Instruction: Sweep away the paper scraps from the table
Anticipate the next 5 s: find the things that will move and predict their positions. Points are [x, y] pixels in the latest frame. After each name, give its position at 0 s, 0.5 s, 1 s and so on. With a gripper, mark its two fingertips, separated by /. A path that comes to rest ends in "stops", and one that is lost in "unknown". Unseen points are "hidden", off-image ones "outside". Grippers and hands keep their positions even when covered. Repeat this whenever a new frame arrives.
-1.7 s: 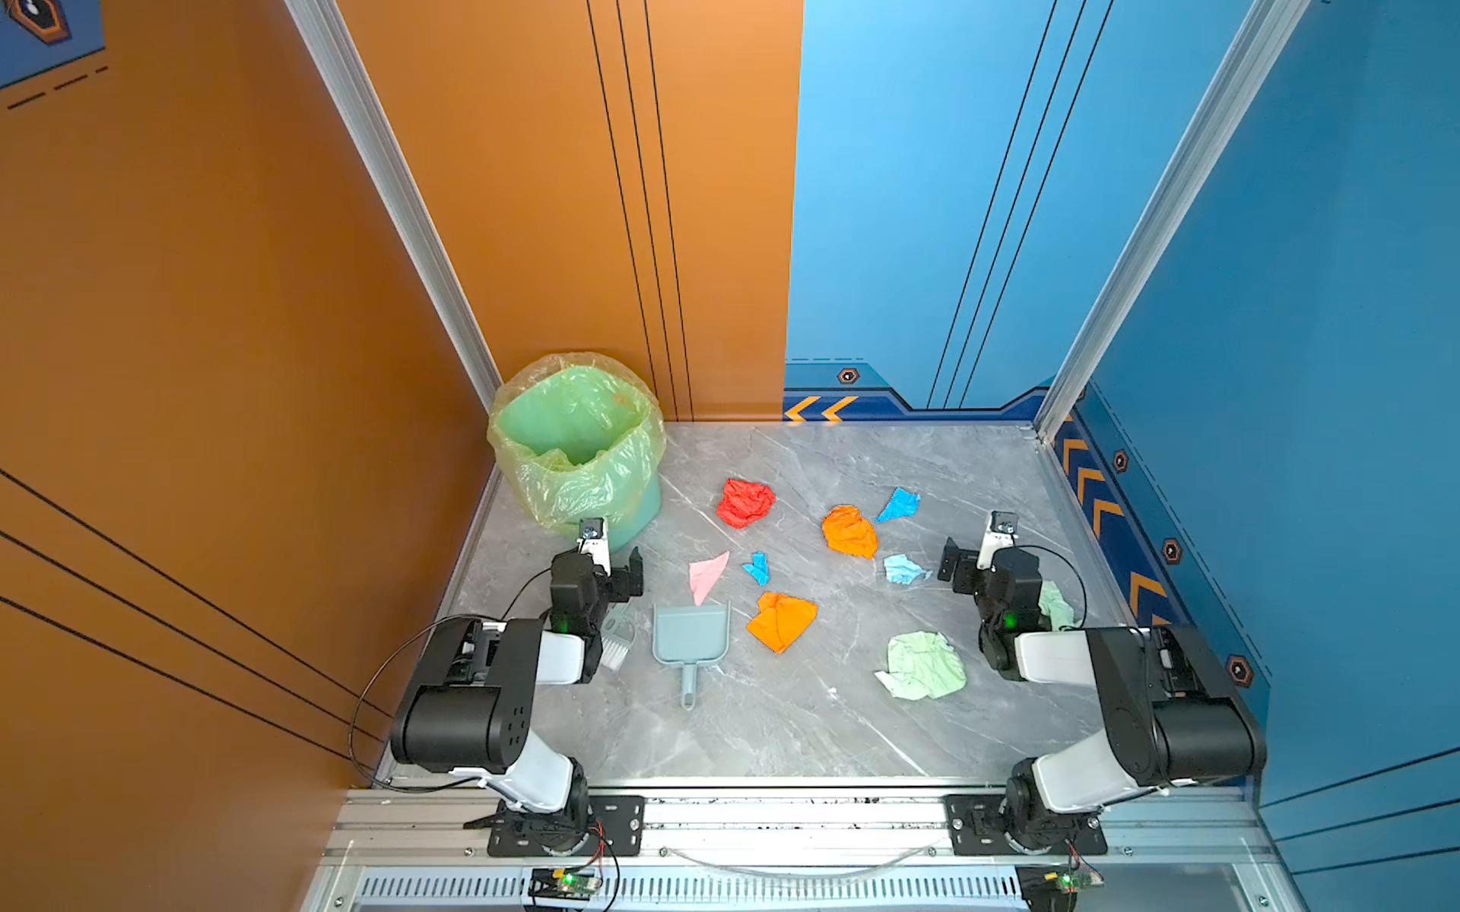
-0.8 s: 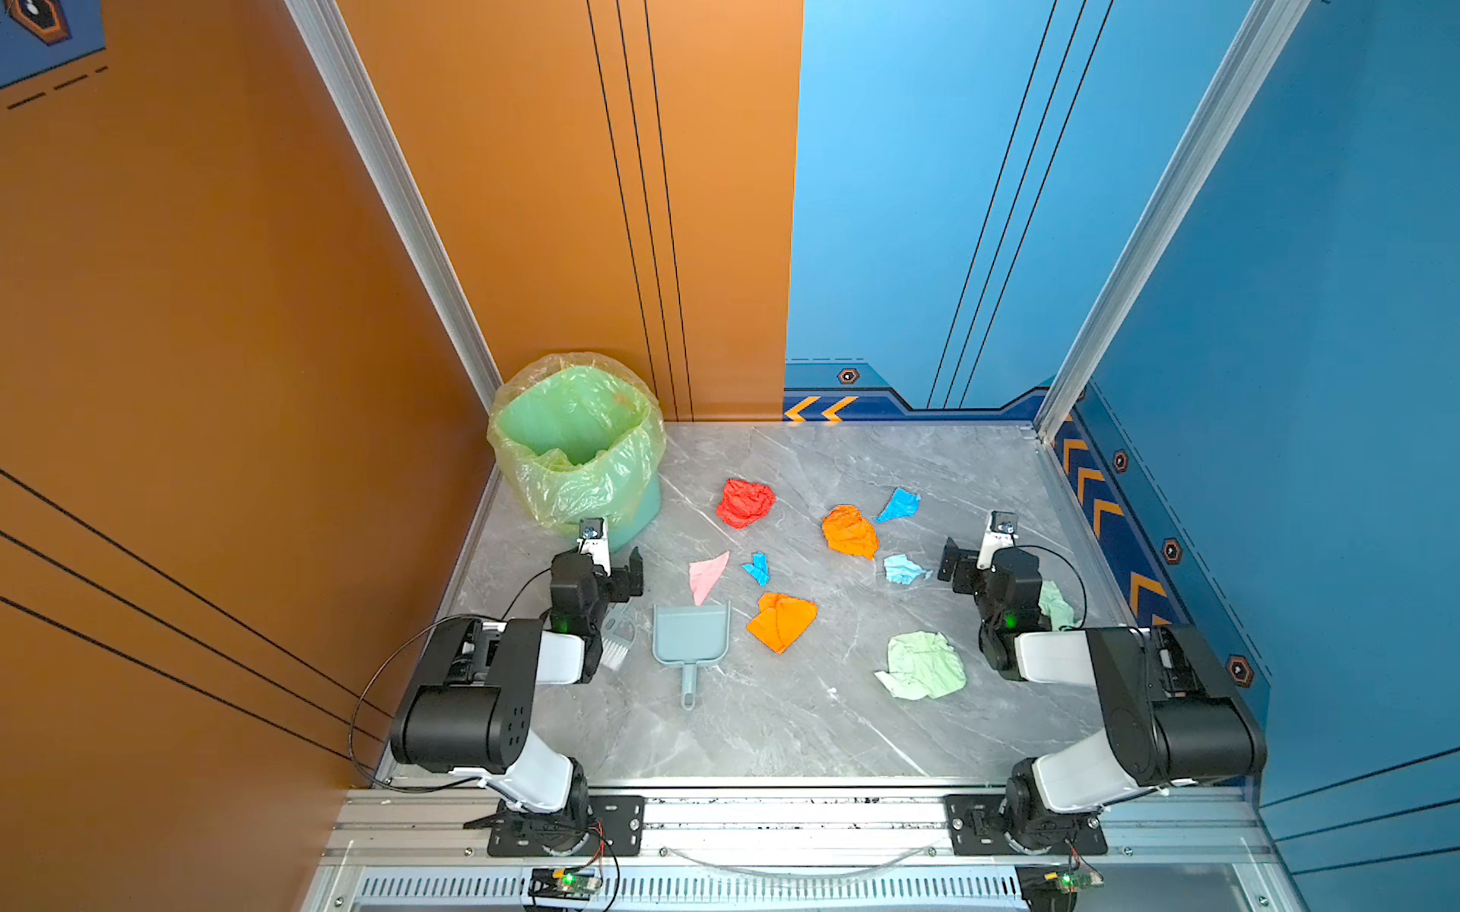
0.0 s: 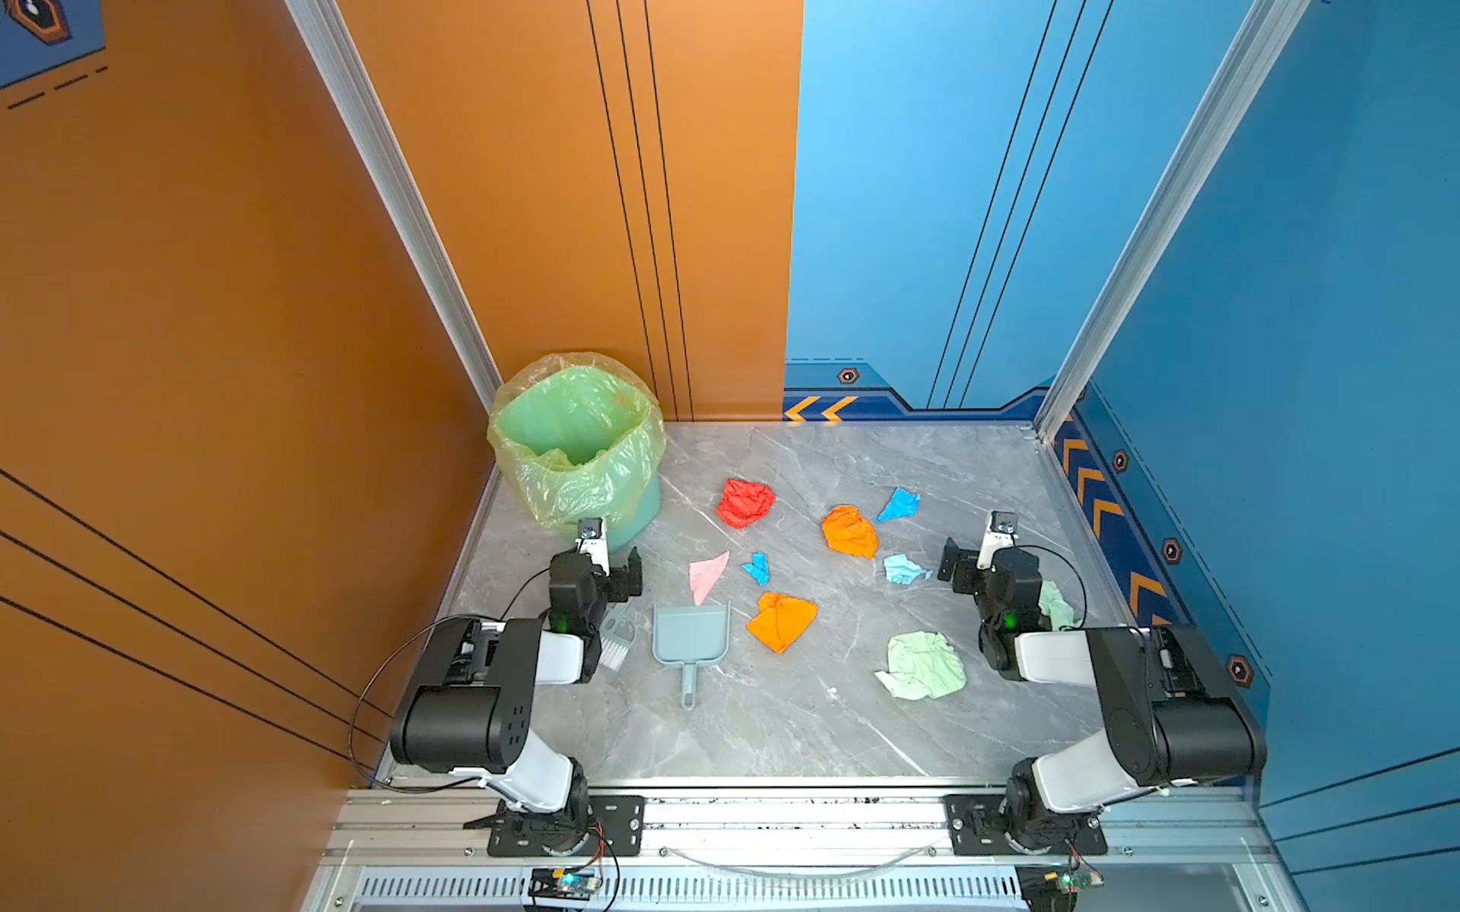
robot's left gripper: [583, 550]/[635, 551] [589, 542]/[641, 546] [612, 533]/[666, 545] [583, 562]/[643, 574] [570, 572]/[631, 586] [588, 586]/[643, 610] [591, 595]/[642, 624] [594, 615]/[637, 643] [591, 613]/[630, 635] stops
robot's right gripper: [950, 542]/[1007, 548] [950, 532]/[1009, 538] [919, 502]/[976, 500] [899, 529]/[951, 522] [882, 529]/[932, 519] [854, 544]/[902, 529] [848, 544]/[896, 528] [843, 545]/[891, 528] stops

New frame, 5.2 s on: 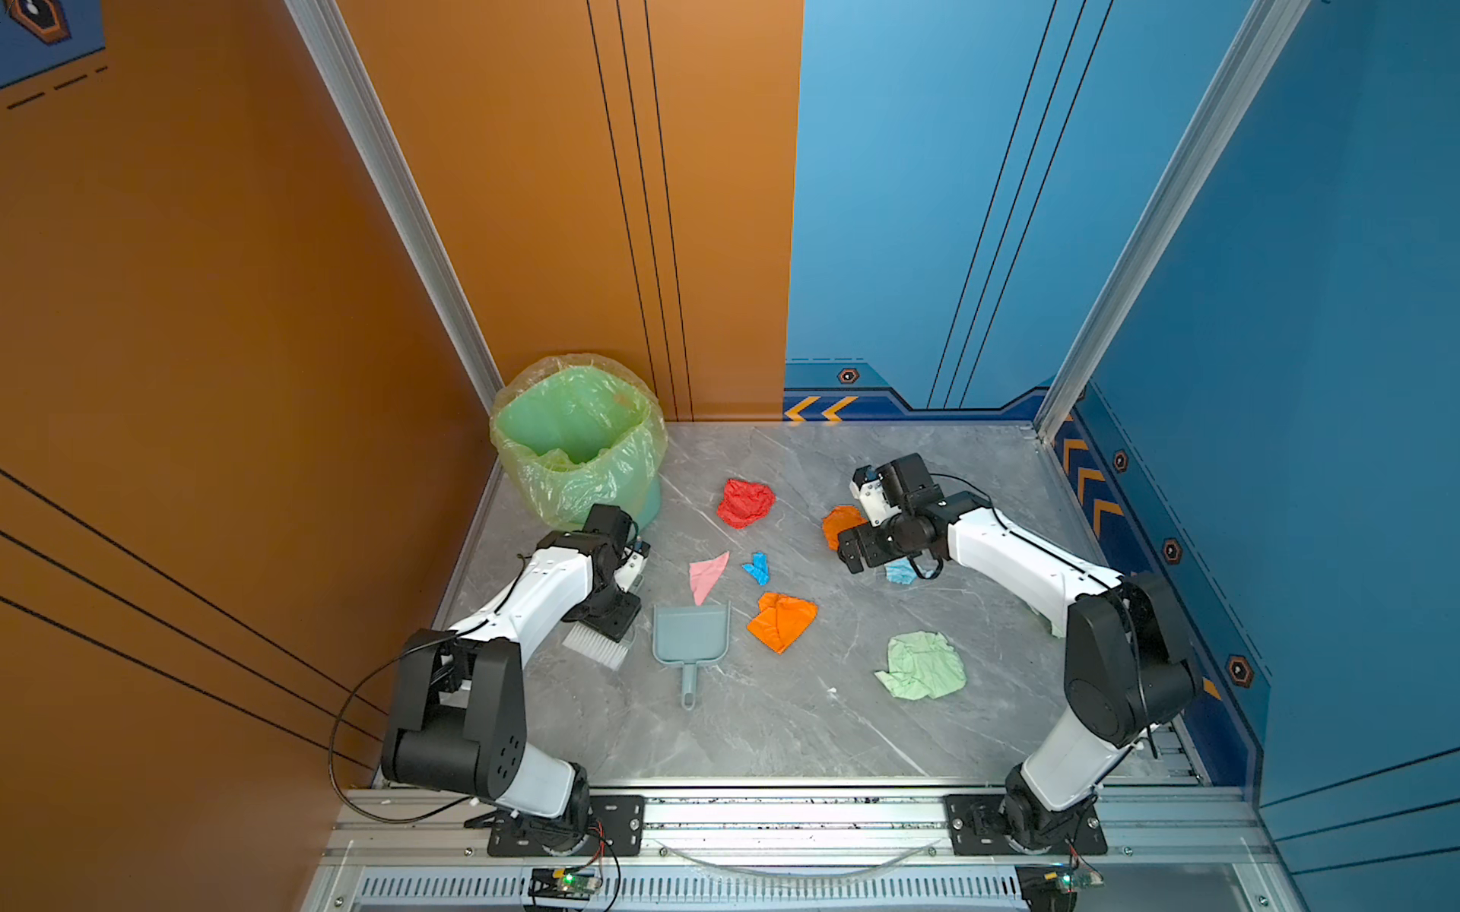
grey hand brush with white bristles: [607, 625] [607, 625] [607, 625] [607, 625] [607, 625] [607, 625] [614, 627] [621, 624] [624, 619] [629, 609] [659, 595]
robot's left gripper: [593, 617]/[622, 632] [599, 617]/[625, 630] [602, 616]/[627, 629] [601, 618]/[626, 629] [599, 623]/[625, 634] [604, 626]/[625, 634] [612, 629]/[624, 634] [617, 624]/[629, 629] [623, 621]/[635, 626] [623, 610]/[635, 615] [652, 598]/[664, 605]
robot's right gripper: [841, 554]/[888, 538] [841, 555]/[888, 538] [839, 558]/[886, 541] [836, 557]/[882, 540] [833, 555]/[880, 538] [833, 557]/[879, 539] [833, 557]/[879, 539] [830, 561]/[874, 541] [824, 570]/[863, 545] [813, 581]/[842, 553] [808, 585]/[827, 552]

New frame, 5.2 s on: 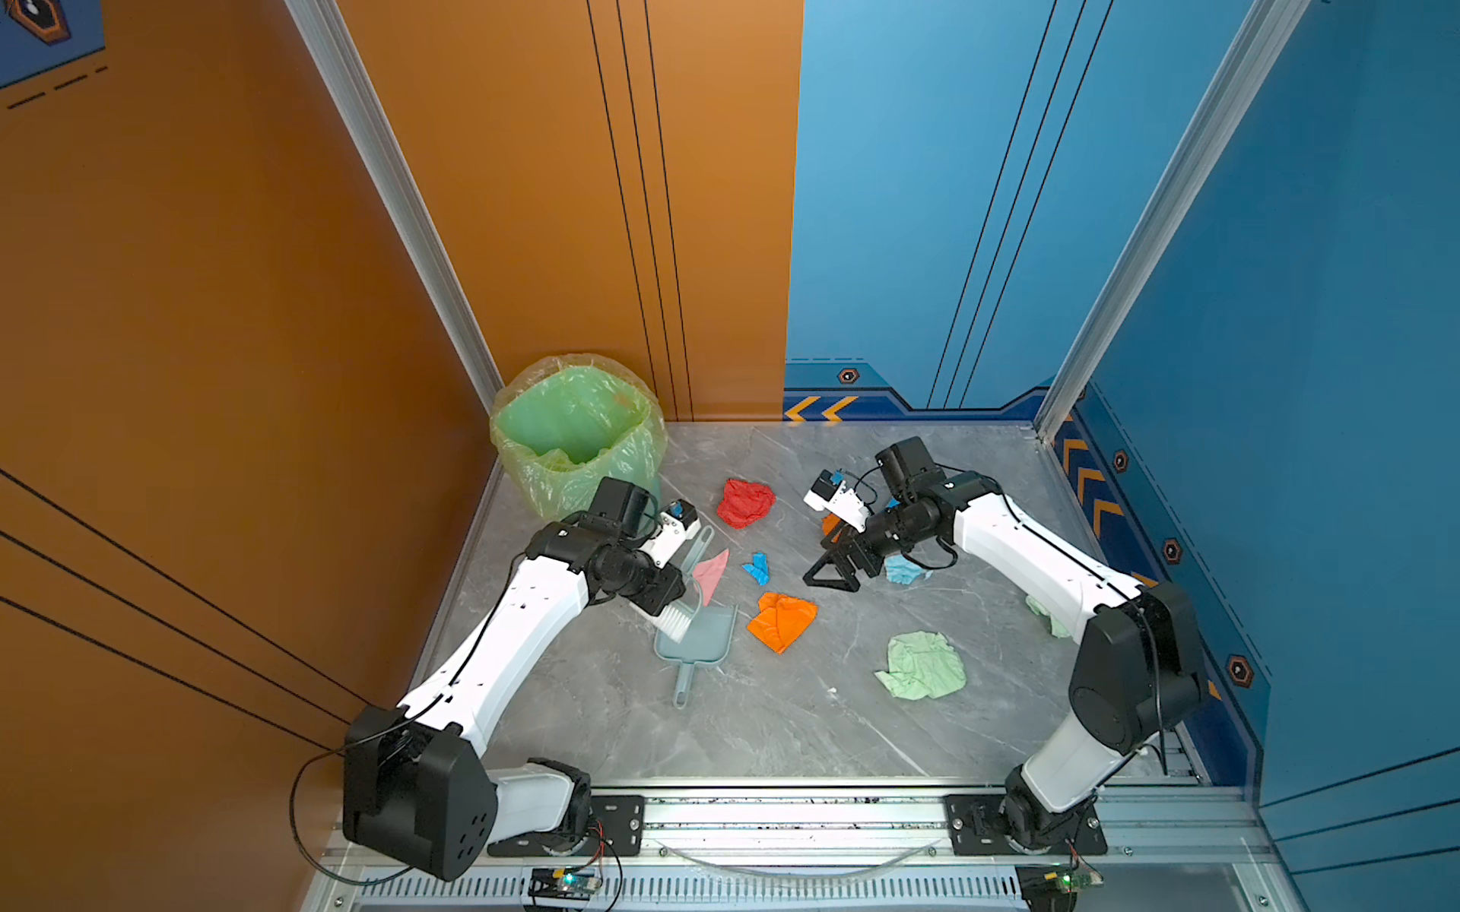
grey hand brush with white bristles: [675, 588] [721, 584] [753, 569] [780, 563] [787, 565] [793, 565] [800, 568] [804, 576] stops
robot's left gripper: [671, 586]/[683, 593] [715, 578]/[724, 586] [750, 559]/[757, 569] [775, 556]/[780, 567] [786, 558]/[789, 569] [791, 561]/[794, 571] [798, 563]/[800, 573] [797, 572]/[800, 582] [805, 578]/[807, 587] stops
robot's right gripper: [807, 581]/[823, 547] [812, 576]/[821, 538] [828, 555]/[832, 515] [830, 538]/[831, 494] [831, 538]/[831, 494] [830, 539]/[830, 499] [818, 558]/[819, 519] [817, 574]/[817, 535] [813, 581]/[813, 544] stops

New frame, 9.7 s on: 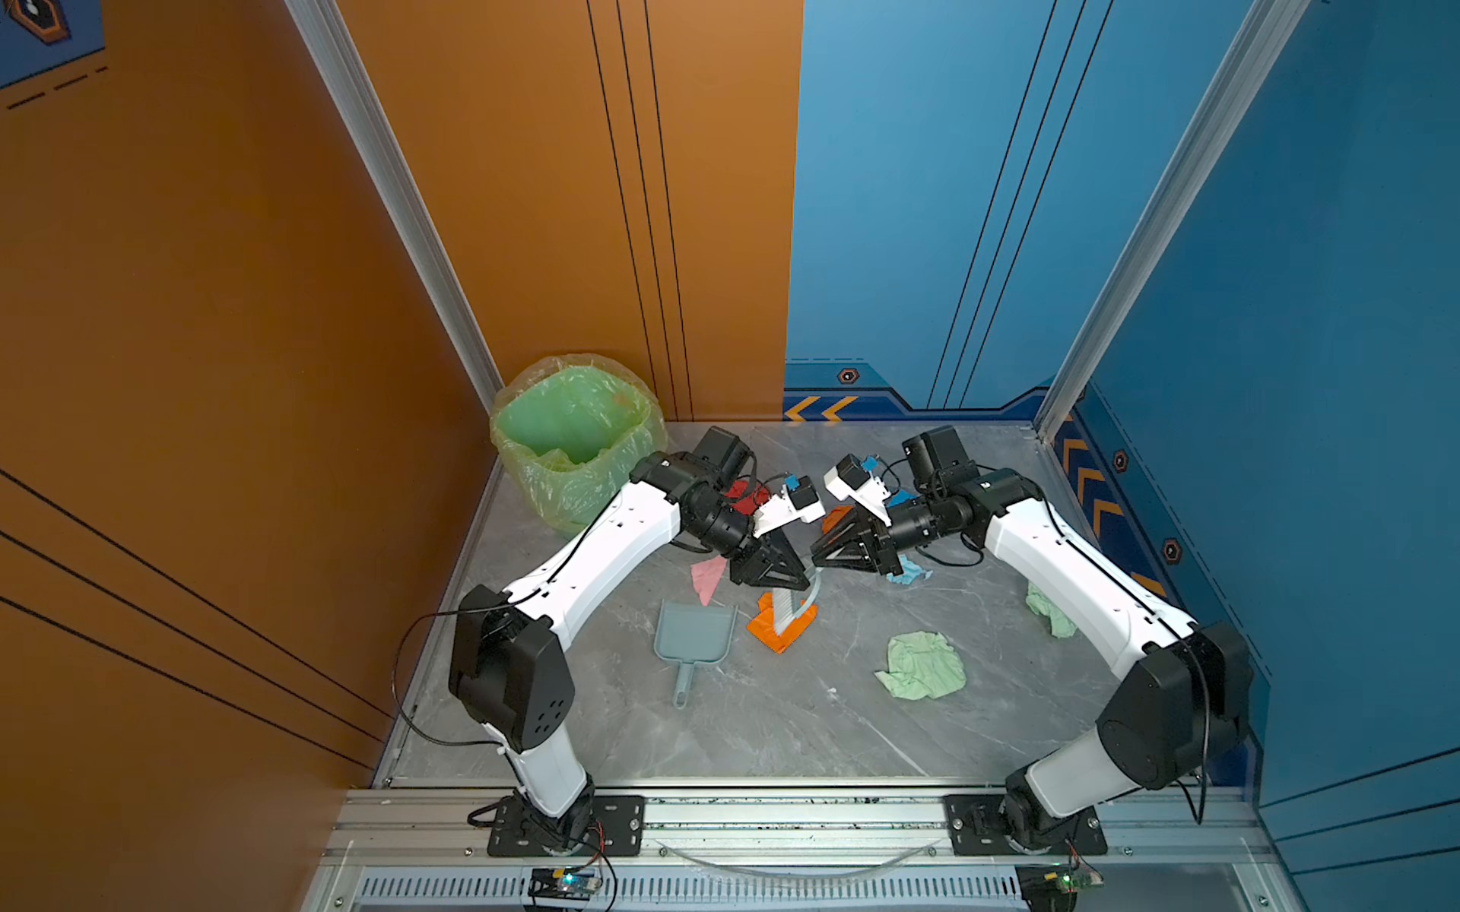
grey hand brush with white bristles: [808, 579] [810, 578] [812, 576] [814, 563] [827, 547] [844, 531] [845, 523] stops
robot's left gripper: [804, 577]/[807, 586] [803, 573]/[807, 590] [783, 557]/[799, 597] [739, 562]/[767, 602] [677, 582]/[729, 603] [663, 619]/[720, 624] [660, 647]/[719, 645] [660, 676]/[719, 670] [645, 690]/[702, 679] [652, 688]/[706, 680] [659, 684]/[709, 682]
robot's right gripper: [814, 560]/[813, 553] [815, 559]/[814, 552] [822, 554]/[821, 546] [826, 542]/[827, 536] [836, 518]/[842, 513] [852, 511]/[861, 509] stops

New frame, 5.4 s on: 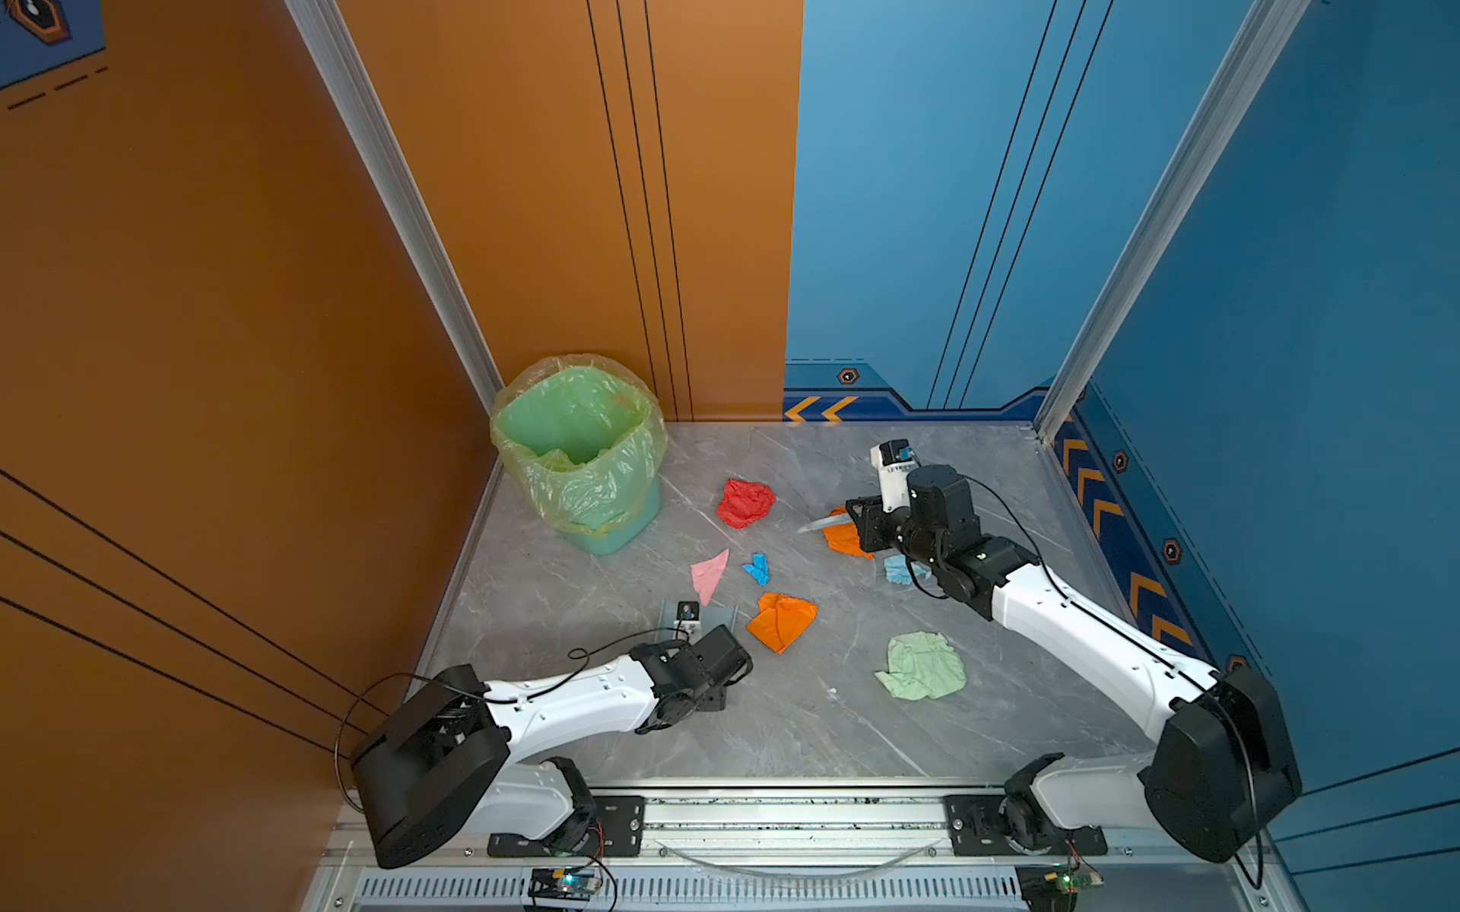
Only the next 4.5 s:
grey hand brush with white bristles: [839, 520] [839, 520] [839, 520] [835, 522] [830, 520] [789, 520] [744, 529] [726, 545] [723, 561] [730, 579]
robot's right gripper: [849, 505]/[857, 503] [849, 505]/[857, 503] [848, 505]/[857, 503] [846, 507]/[855, 506] [840, 505]/[849, 505] [802, 506]/[811, 505] [748, 518]/[757, 517] [723, 521]/[732, 518] [726, 540]/[734, 537] [721, 565]/[729, 562]

